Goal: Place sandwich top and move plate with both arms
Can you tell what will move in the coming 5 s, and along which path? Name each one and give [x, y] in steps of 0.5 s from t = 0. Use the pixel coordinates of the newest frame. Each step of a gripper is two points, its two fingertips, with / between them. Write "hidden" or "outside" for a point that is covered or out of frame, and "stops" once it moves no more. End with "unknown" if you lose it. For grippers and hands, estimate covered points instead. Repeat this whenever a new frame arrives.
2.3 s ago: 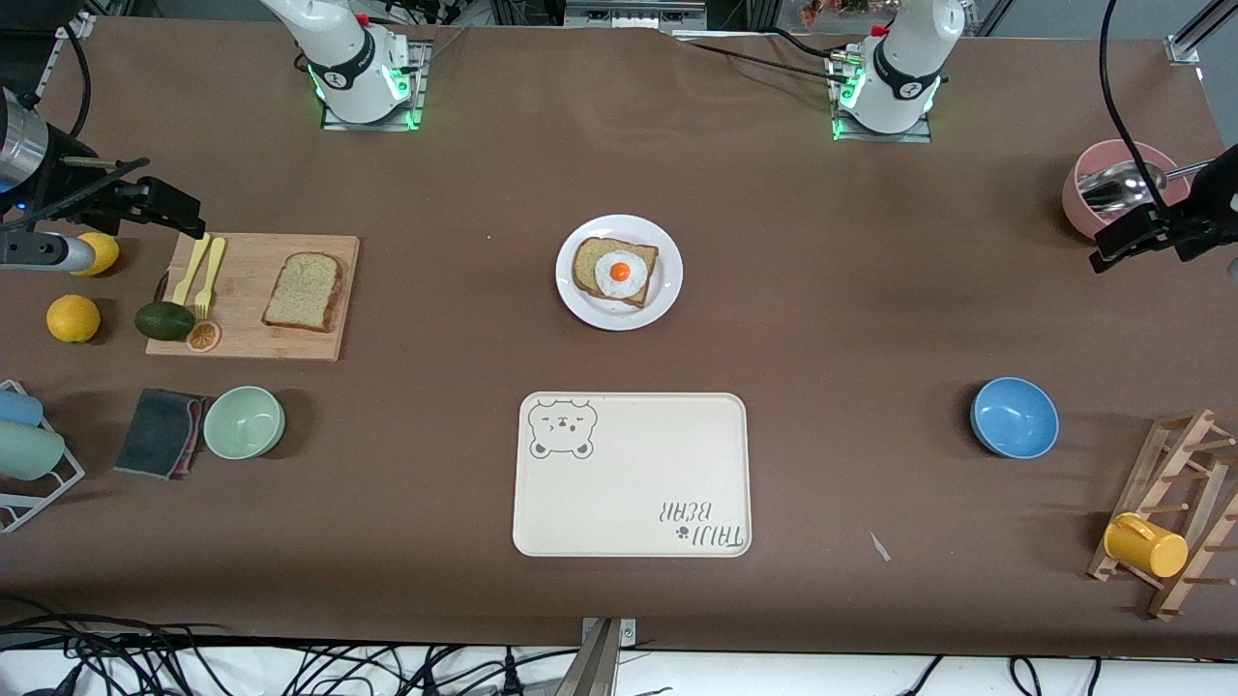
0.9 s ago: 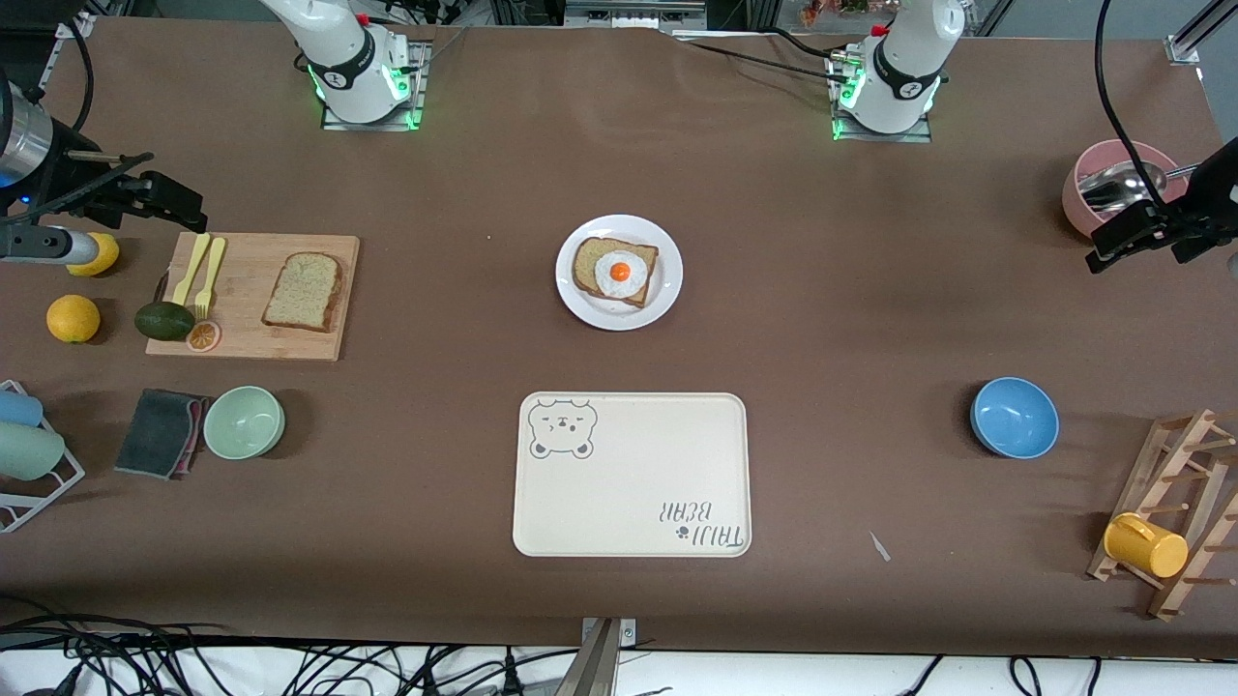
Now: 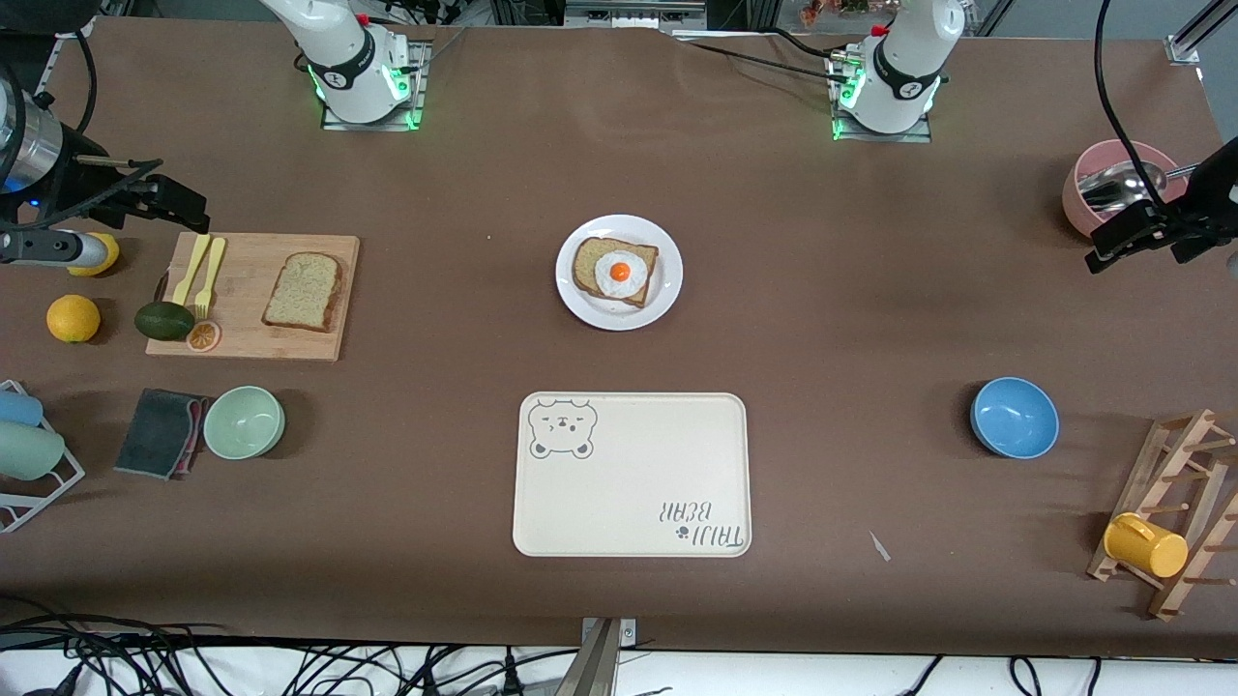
robot's right gripper: [125, 222]/[202, 226] [130, 217]/[207, 222] [159, 215]/[232, 218] [221, 244]/[284, 238] [270, 259]/[322, 238] [293, 270]/[329, 234] [294, 285]/[320, 252] [291, 275]/[316, 243] [304, 266]/[327, 239] stops

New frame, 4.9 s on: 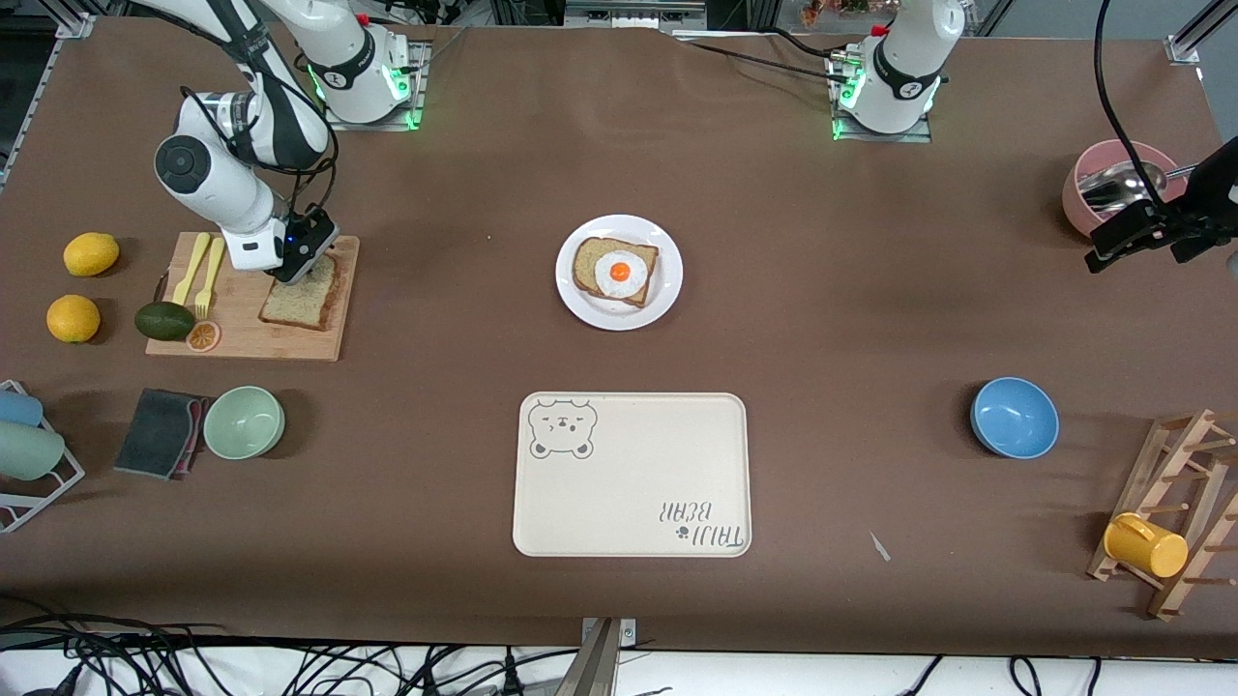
plain bread slice: [300, 292] [299, 292] [297, 291] [301, 286] [313, 276] [372, 266] [478, 250] [564, 245] [597, 248] [608, 255] [611, 262]
robot's right gripper: [307, 270]/[327, 247] [306, 269]/[320, 253] [310, 265]/[316, 258] [320, 247]/[323, 244] [323, 237]/[326, 234] [387, 225]/[391, 223] [501, 207]/[505, 204] [596, 202]/[600, 201] [628, 239]/[633, 239] [637, 242]/[641, 242] [640, 248]/[644, 249]

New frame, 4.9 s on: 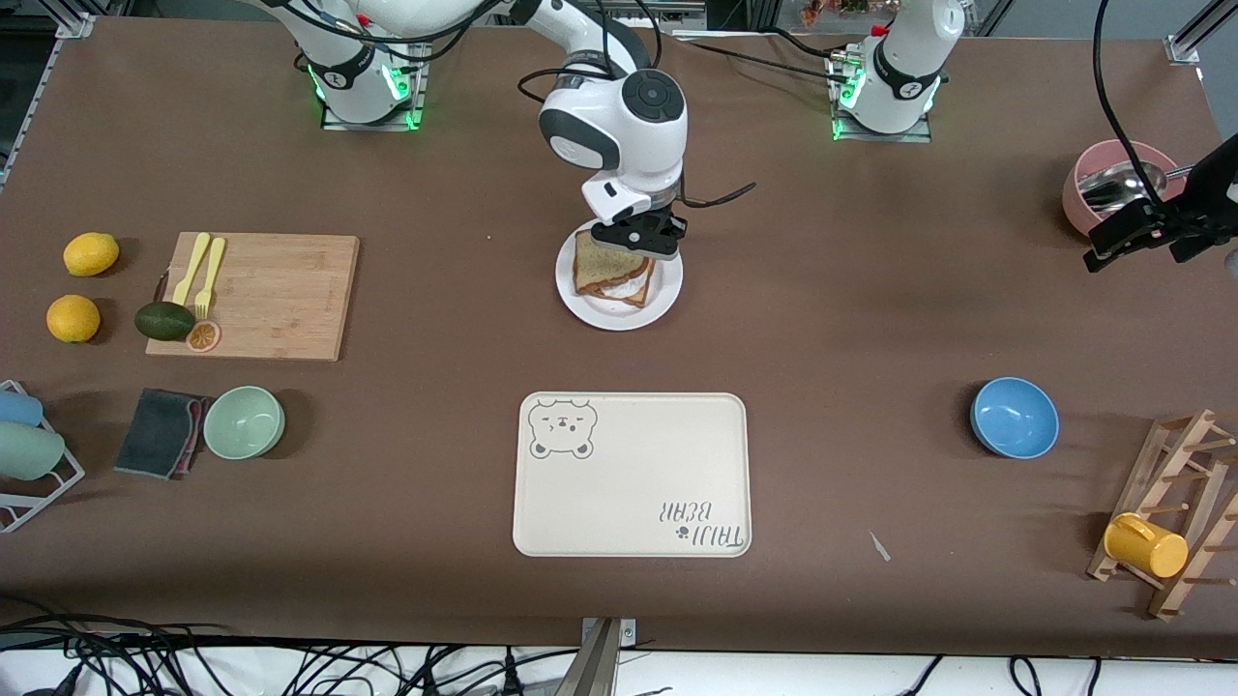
robot's left gripper: [1090, 264]/[1170, 255] [1090, 264]/[1170, 255] [1090, 264]/[1171, 255] [1090, 264]/[1171, 255] [1091, 264]/[1171, 255] [1089, 260]/[1169, 252] [1072, 264]/[1149, 256] [994, 322]/[1058, 313] [955, 349]/[1009, 339] [888, 334]/[930, 325] [806, 303]/[846, 300]
robot's right gripper: [641, 247]/[645, 248] [629, 250]/[664, 258] [595, 275]/[650, 289] [486, 309]/[545, 317] [316, 285]/[382, 283] [132, 255]/[207, 263] [42, 238]/[118, 248] [58, 263]/[131, 274] [50, 275]/[124, 286] [54, 276]/[129, 286] [78, 276]/[150, 287]

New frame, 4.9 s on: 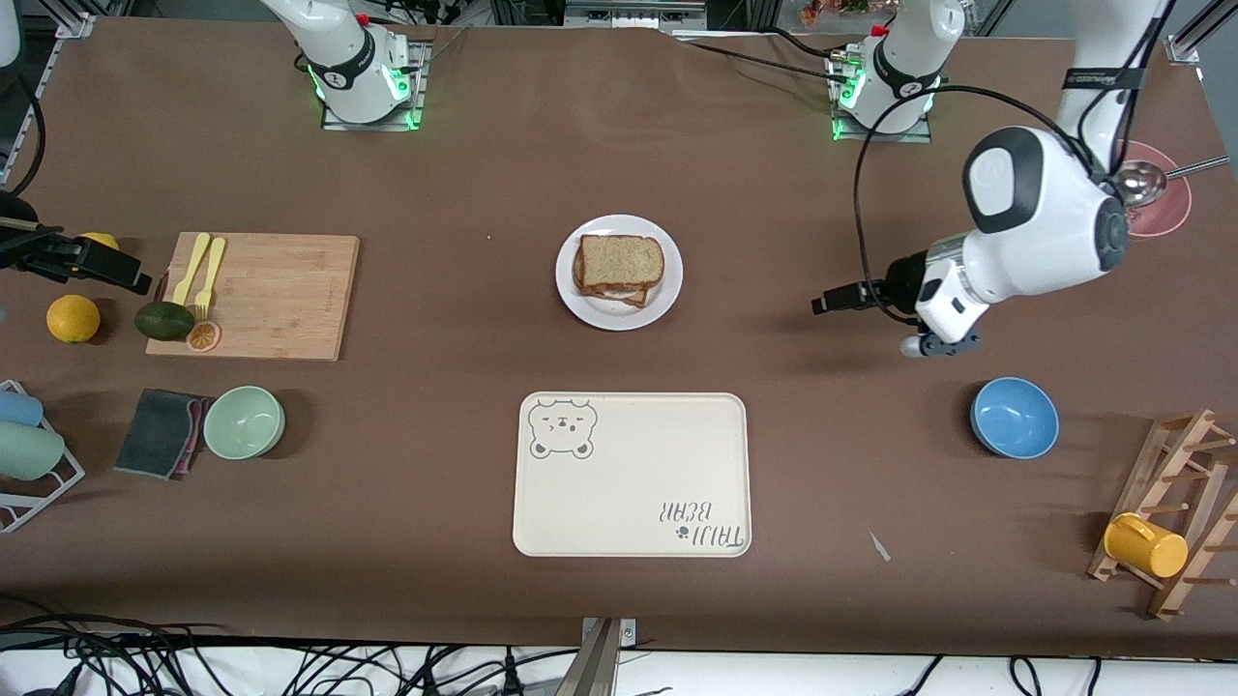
robot's left gripper: [814, 307]/[855, 304] [764, 290]/[801, 290] [727, 270]/[759, 275] [689, 262]/[720, 268] [677, 260]/[707, 267] [657, 254]/[687, 261] [655, 260]/[685, 266] [659, 264]/[687, 270] [660, 267]/[684, 273] [662, 270]/[676, 274] [667, 271]/[671, 273]
robot's right gripper: [73, 276]/[146, 287] [97, 282]/[168, 292] [100, 284]/[171, 293] [108, 294]/[180, 302] [116, 302]/[187, 309] [119, 307]/[190, 314] [118, 312]/[189, 319] [127, 321]/[198, 327] [141, 329]/[212, 335] stops

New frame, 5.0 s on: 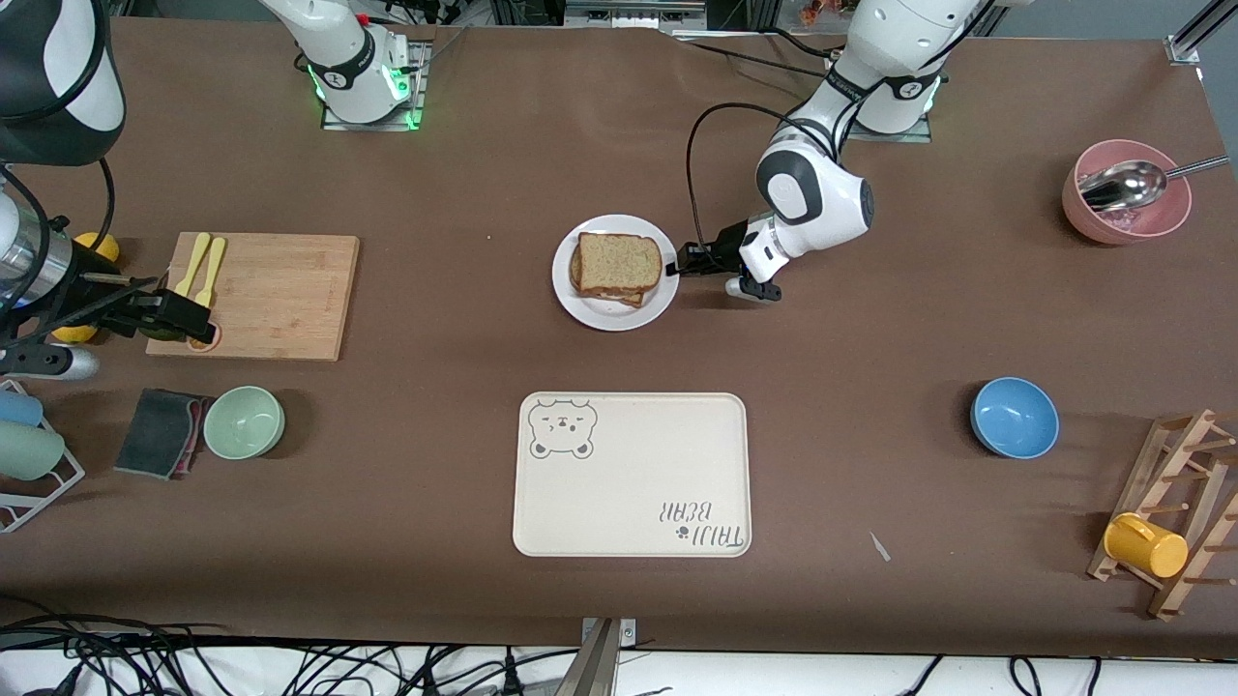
plain bread slice: [619, 263] [615, 266] [613, 271] [614, 284] [619, 306] [621, 324] [622, 346] [621, 380] [631, 421] [631, 456] [631, 477]
white plate: [615, 273] [612, 274] [610, 279] [612, 294] [618, 316] [621, 333] [622, 354] [621, 386] [631, 427] [631, 462] [632, 483]
bread slice with fried egg: [611, 271] [609, 272] [607, 277] [608, 292] [614, 314] [617, 331] [616, 352] [615, 384] [625, 425] [625, 460] [627, 481]
robot's left gripper: [667, 271]/[671, 273] [663, 270]/[665, 271] [663, 275]/[664, 275] [665, 286]/[667, 287] [672, 305]/[674, 306] [675, 316]/[677, 316] [677, 334]/[678, 334] [674, 364]/[675, 365] [687, 402]/[688, 402] [685, 438]/[686, 437] [686, 459]/[687, 459]

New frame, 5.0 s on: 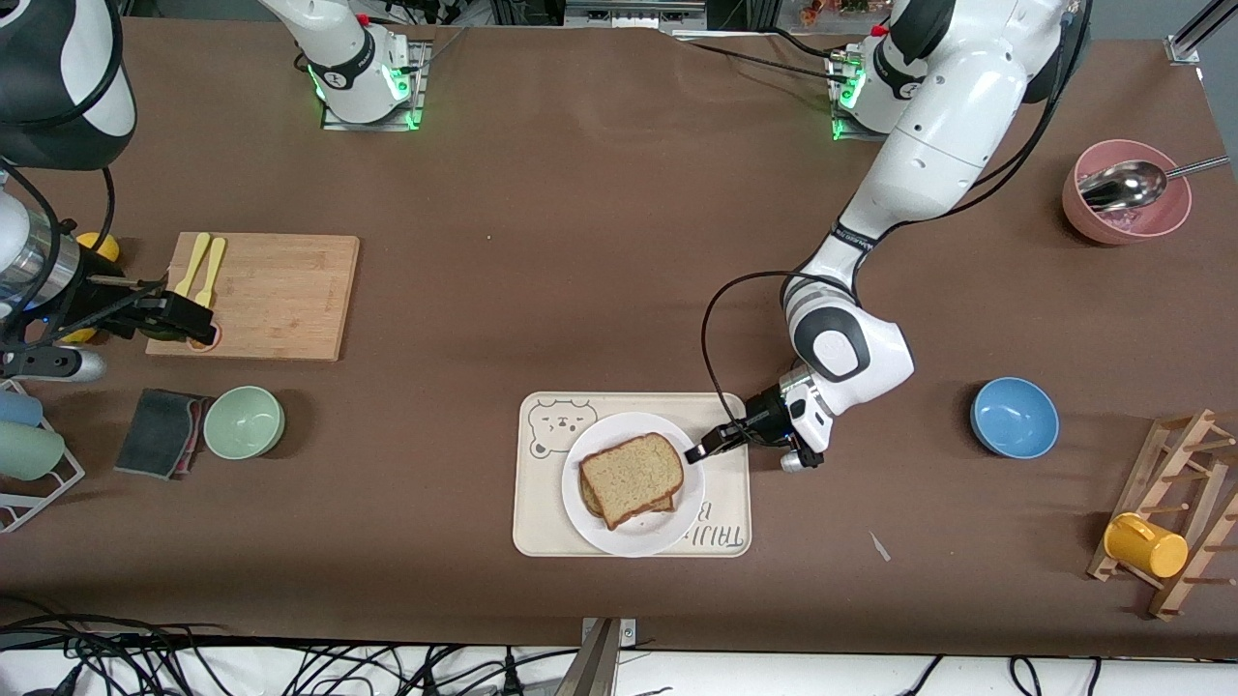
robot's left gripper: [686, 459]/[687, 459] [687, 468]/[693, 468] [702, 465]/[711, 465] [717, 431]/[730, 433] [752, 419]/[772, 423] [804, 396]/[827, 402] [877, 389]/[918, 395] [948, 382]/[1003, 383] [1013, 356]/[1075, 351] [1037, 303]/[1104, 297] [1076, 290]/[1149, 282]
robot's right gripper: [136, 331]/[208, 337] [135, 331]/[208, 337] [136, 331]/[208, 337] [141, 329]/[213, 337] [136, 305]/[208, 316] [130, 287]/[200, 302] [139, 273]/[209, 285] [140, 268]/[211, 277] [101, 271]/[178, 276] [92, 274]/[170, 277] [89, 273]/[168, 274]

